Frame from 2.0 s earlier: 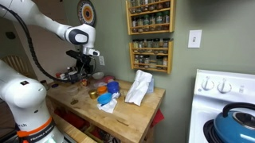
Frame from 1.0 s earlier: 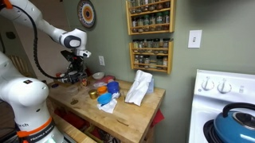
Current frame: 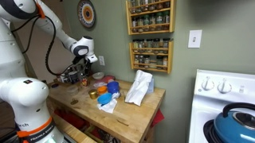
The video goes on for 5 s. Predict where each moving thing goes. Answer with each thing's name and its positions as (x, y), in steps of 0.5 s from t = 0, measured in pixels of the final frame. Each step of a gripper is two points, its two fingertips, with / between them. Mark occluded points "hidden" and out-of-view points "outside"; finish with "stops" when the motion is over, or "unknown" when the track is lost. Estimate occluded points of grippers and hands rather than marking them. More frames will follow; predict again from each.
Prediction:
clear glass jar: (83, 79) (83, 79) (83, 79) (83, 79) (83, 79) (83, 78) (80, 75) (71, 74) (59, 75) (54, 78) (55, 80)
gripper: (88, 76)/(90, 70) (83, 78)/(87, 73) (81, 77)/(85, 72) (80, 77)/(84, 73) (78, 77)/(83, 73) (78, 76)/(83, 73) (77, 72)/(81, 69) (68, 67)/(70, 63) (56, 69)/(56, 64) (52, 74)/(51, 70) (50, 75)/(48, 71)

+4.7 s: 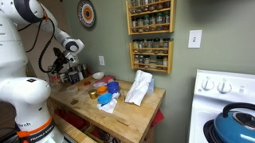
clear glass jar: (54, 79) (55, 81) stops
gripper: (53, 74)/(51, 70) (49, 78)/(47, 73) (52, 80)/(51, 76) (52, 81)/(52, 77) (53, 82)/(53, 77) (54, 79)/(54, 75) (59, 74)/(59, 70) (64, 73)/(63, 69) (76, 73)/(76, 69) (89, 77)/(91, 72) (94, 79)/(95, 74)

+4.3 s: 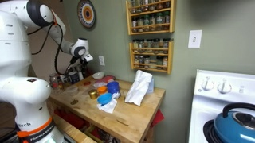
white bowl: (98, 75) (98, 75) (98, 75) (99, 76) (98, 77) (95, 79) (93, 81) (91, 83) stops
gripper: (85, 75)/(86, 70) (92, 78)/(94, 74) (96, 79)/(98, 74) (97, 82)/(99, 78) (94, 83)/(96, 80) (90, 84)/(93, 82) (87, 85)/(90, 85) (86, 86)/(89, 86) (85, 80)/(85, 79) (84, 80)/(84, 78) (82, 84)/(78, 83)

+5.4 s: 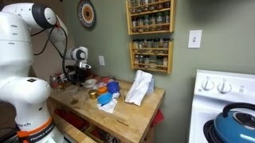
clear plastic container: (73, 90) (73, 90) (73, 90) (73, 90) (74, 91) (76, 91) (81, 91) (85, 91) (87, 91) stops
gripper: (81, 87)/(75, 85) (81, 89)/(74, 87) (79, 91)/(74, 90) (79, 91)/(74, 89) (77, 91)/(76, 91) (82, 91)/(81, 91) (91, 91)/(90, 91) (88, 88)/(85, 87) (82, 82)/(81, 80) (84, 86)/(85, 83) (83, 90)/(85, 87)

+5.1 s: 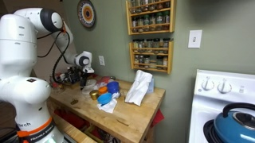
white bowl: (89, 84) (84, 86) (80, 88) (76, 90) stops
gripper: (82, 90)/(84, 87) (76, 92)/(78, 90) (70, 93)/(72, 92) (67, 94)/(69, 93) (74, 87)/(74, 86) (79, 87)/(77, 86) (81, 87)/(78, 86) (88, 89)/(84, 87) (90, 91)/(85, 89) (88, 93)/(86, 92) (87, 93)/(87, 93)

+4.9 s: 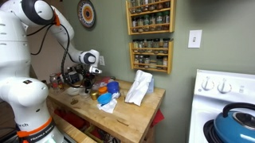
clear plastic container: (84, 93) (85, 92) (82, 87) (75, 84) (70, 82) (71, 81) (72, 81) (72, 80) (72, 79) (72, 79) (70, 78)
gripper: (87, 93)/(86, 93) (87, 92)/(87, 92) (84, 85)/(84, 85) (74, 79)/(73, 79) (73, 79)/(72, 79) (67, 78)/(67, 78) (70, 78)/(70, 78) (72, 76)/(72, 76) (71, 75)/(71, 76) (70, 75)/(70, 76) (66, 73)/(67, 74)

